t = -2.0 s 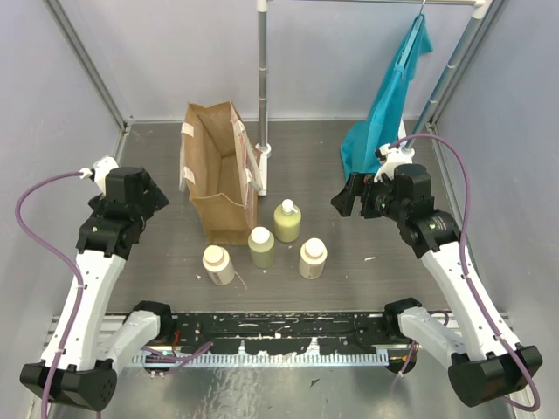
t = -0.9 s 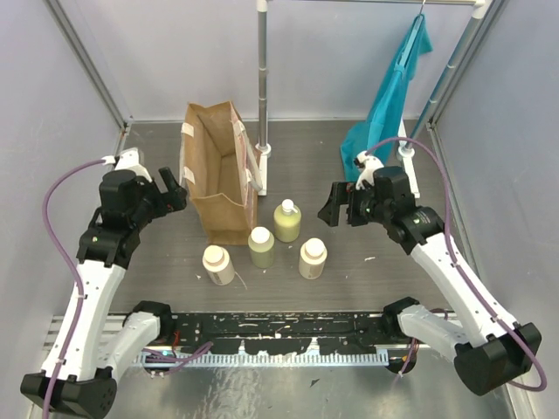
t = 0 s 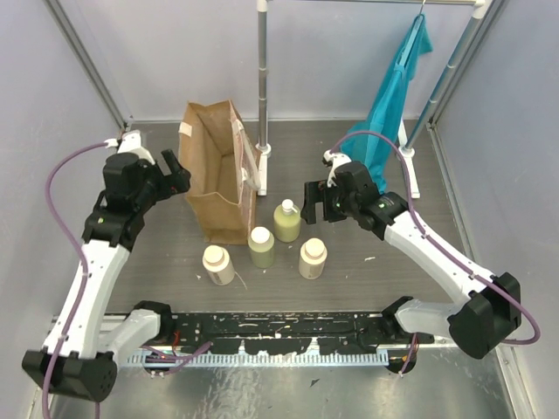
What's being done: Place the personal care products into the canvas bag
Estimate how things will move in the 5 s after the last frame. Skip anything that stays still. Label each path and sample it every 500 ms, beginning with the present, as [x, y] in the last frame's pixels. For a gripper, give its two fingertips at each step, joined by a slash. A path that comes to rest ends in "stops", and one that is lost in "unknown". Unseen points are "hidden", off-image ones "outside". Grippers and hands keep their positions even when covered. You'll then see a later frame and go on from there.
brown canvas bag: [221, 174] [221, 174] [221, 174] [218, 178] [213, 183] [212, 186] [212, 186] [213, 186] [215, 187] stops
yellow-green pump bottle: [287, 222] [287, 222] [287, 222] [287, 222] [288, 221] [288, 221] [292, 215] [292, 170] [264, 128] [235, 128] [224, 151]
robot's left gripper: [157, 180]/[187, 172] [157, 176]/[187, 167] [173, 164]/[188, 160] [184, 167]/[185, 167] [180, 176]/[181, 176] [180, 180]/[181, 180] [180, 182]/[181, 182] [181, 183]/[182, 183] [185, 185]/[185, 185] [187, 184]/[188, 184] [190, 184]/[190, 184]
robot's right gripper: [302, 215]/[331, 209] [301, 215]/[329, 209] [302, 215]/[330, 208] [286, 206]/[309, 198] [283, 211]/[301, 203] [284, 211]/[295, 205] [290, 211]/[300, 206] [290, 164]/[302, 158] [262, 117]/[274, 109] [232, 103]/[242, 95] [216, 138]/[224, 131]

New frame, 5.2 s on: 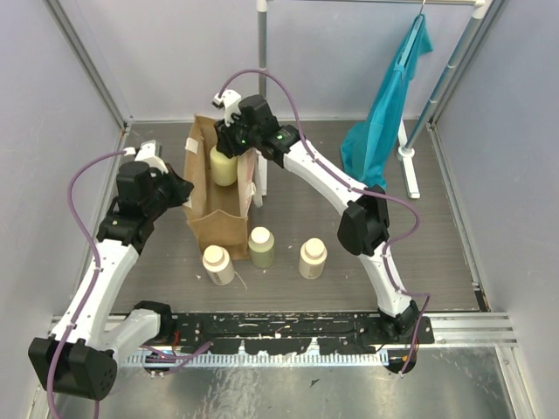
robot's right gripper: [217, 148]/[225, 141] [218, 146]/[226, 139] [221, 161]/[229, 154] [214, 161]/[235, 144] [224, 146]/[251, 127] [292, 205]/[322, 192] [307, 243]/[336, 233] [304, 258]/[328, 248] [302, 252]/[326, 243] [303, 249]/[331, 238] [299, 259]/[326, 247]

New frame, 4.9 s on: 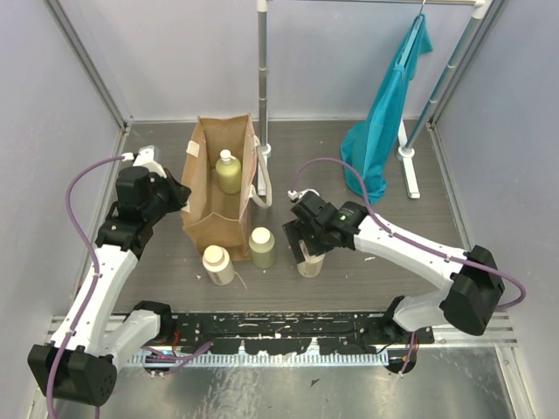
cream bottle: [311, 258] [311, 258] [312, 258] [313, 258] hidden hidden [220, 155] [223, 170] hidden hidden [229, 187]
robot's right gripper: [299, 257]/[326, 245] [301, 264]/[328, 251] [303, 265]/[325, 253] [306, 262]/[328, 249] [284, 195]/[309, 180] [251, 154]/[275, 134] [220, 161]/[239, 141] [221, 180]/[240, 163] [220, 187]/[238, 170] [223, 188]/[240, 170] [231, 198]/[247, 180]

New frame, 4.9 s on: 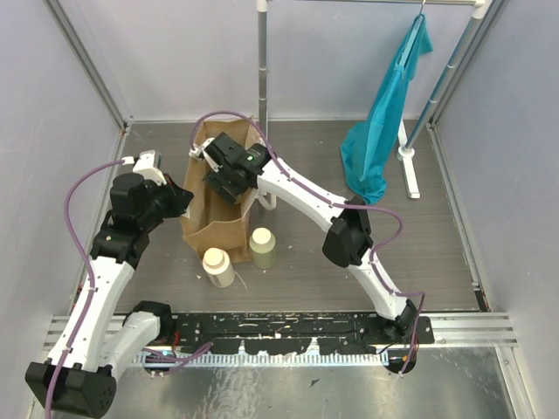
cream bottle: [229, 187] [228, 192] [228, 192] [228, 194] [226, 194] stops
robot's right gripper: [231, 197]/[247, 179] [230, 206]/[244, 188] [229, 206]/[243, 189] [226, 202]/[243, 182] [219, 167]/[243, 143] [249, 156]/[280, 137] [275, 183]/[308, 168] [259, 246]/[287, 231] [249, 250]/[278, 236] [248, 248]/[275, 235] [251, 248]/[273, 236]

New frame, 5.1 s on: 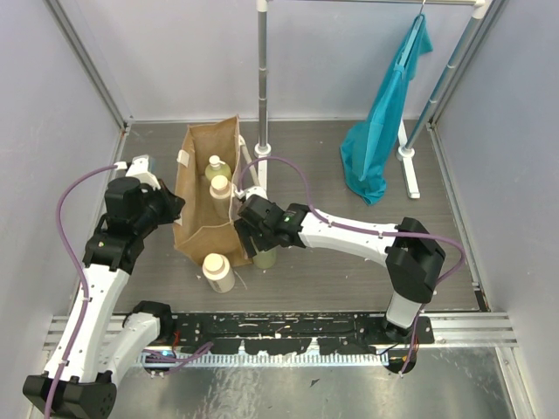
green bottle with white cap: [264, 248] [275, 211] [285, 175] hidden hidden [224, 201] hidden hidden hidden hidden hidden
robot's right gripper: [251, 248]/[273, 236] [274, 246]/[297, 233] [268, 158]/[295, 143] [229, 132]/[253, 112] [200, 175]/[217, 151] [212, 209]/[229, 187] [215, 225]/[231, 204] [206, 228]/[222, 209] [209, 233]/[224, 215] stops

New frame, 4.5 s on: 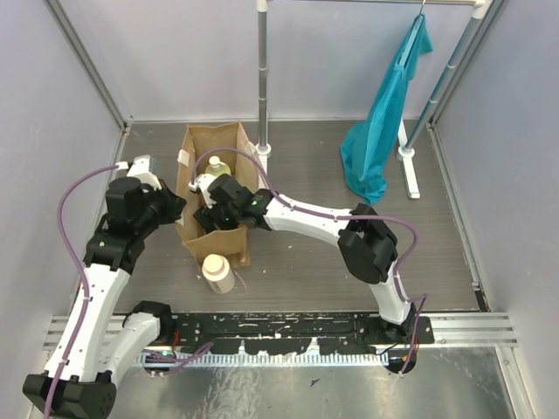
cream bottle: [218, 273] [218, 273] [218, 273] [218, 273] [218, 273] [218, 273] [219, 274] [222, 273] [238, 264] [245, 226] [224, 182]
robot's right gripper: [210, 235]/[225, 218] [210, 236]/[228, 216] [203, 209]/[227, 185] [229, 231]/[257, 207] [218, 286]/[241, 258] [211, 283]/[233, 256] [205, 281]/[225, 254] [205, 277]/[222, 255] [229, 280]/[246, 258] [234, 222]/[258, 200] [202, 166]/[226, 145]

